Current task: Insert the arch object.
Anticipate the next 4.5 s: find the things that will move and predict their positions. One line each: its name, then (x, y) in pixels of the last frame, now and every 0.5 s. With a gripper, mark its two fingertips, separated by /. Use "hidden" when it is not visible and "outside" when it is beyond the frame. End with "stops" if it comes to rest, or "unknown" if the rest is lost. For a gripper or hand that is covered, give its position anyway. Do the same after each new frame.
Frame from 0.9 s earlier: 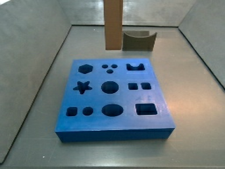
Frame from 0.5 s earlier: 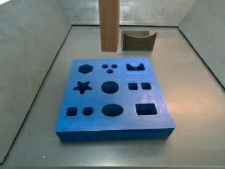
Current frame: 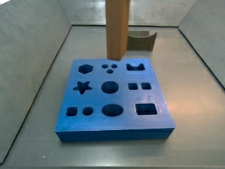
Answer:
brown arch peg: (117, 27) (125, 29) (130, 28) (130, 26) (132, 29) (136, 35) (139, 41) (138, 49) (136, 55) (134, 52)
blue board with shaped holes: (114, 97) (114, 97) (114, 97) (114, 97) (114, 97) (114, 97) (114, 96) (112, 95) (109, 93) (109, 88)
gripper: outside (139, 11)/(124, 8) (145, 14)/(133, 10) (143, 15)/(135, 10) (143, 17)/(139, 11) (148, 26)/(145, 19) (152, 33)/(149, 26) (149, 43)/(147, 37) (147, 51)/(146, 44) (143, 46)/(141, 40)

